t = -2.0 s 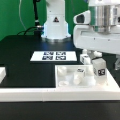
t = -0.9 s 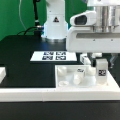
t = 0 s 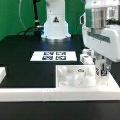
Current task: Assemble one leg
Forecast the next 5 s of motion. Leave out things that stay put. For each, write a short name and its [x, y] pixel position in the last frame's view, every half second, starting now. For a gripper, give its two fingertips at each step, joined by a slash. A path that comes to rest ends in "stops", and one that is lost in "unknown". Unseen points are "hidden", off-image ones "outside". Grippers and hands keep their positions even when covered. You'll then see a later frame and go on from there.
gripper: [101, 66]/[106, 69] [99, 65]/[111, 69] [93, 66]/[115, 69] [94, 67]/[109, 68] [97, 67]/[106, 69] [98, 67]/[101, 71] [98, 66]/[107, 72] [96, 66]/[117, 70] [92, 68]/[114, 69] [98, 68]/[108, 69] [99, 68]/[106, 71]

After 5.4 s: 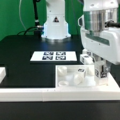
gripper: [100, 68]/[105, 71] [91, 69]/[111, 72] [92, 70]/[114, 70] [99, 69]/[109, 70] [104, 69]/[110, 72] [106, 70]/[109, 73] [97, 70]/[116, 74] [91, 70]/[114, 70] [95, 70]/[109, 71] [95, 70]/[104, 72] [98, 68]/[101, 72]

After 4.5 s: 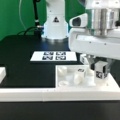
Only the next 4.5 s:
white table leg with tags: [101, 74] [102, 74] [102, 74] [102, 74] [103, 74] [101, 74] [99, 74] [97, 74] stops
white square tabletop: [82, 77] [82, 77] [82, 77] [82, 77] [82, 77] [81, 76] [80, 76] [78, 76] stops
white table leg with tags: [80, 76] [80, 76] [80, 76] [80, 76] [80, 76] [79, 75] [78, 75] [77, 75] stops
gripper: [95, 70]/[104, 72] [98, 68]/[101, 72] [98, 68]/[101, 72] [93, 67]/[108, 73] [93, 69]/[115, 71] [98, 69]/[108, 71] [104, 70]/[107, 72] [106, 71]/[107, 71] [109, 58]/[109, 58] [102, 56]/[116, 61]

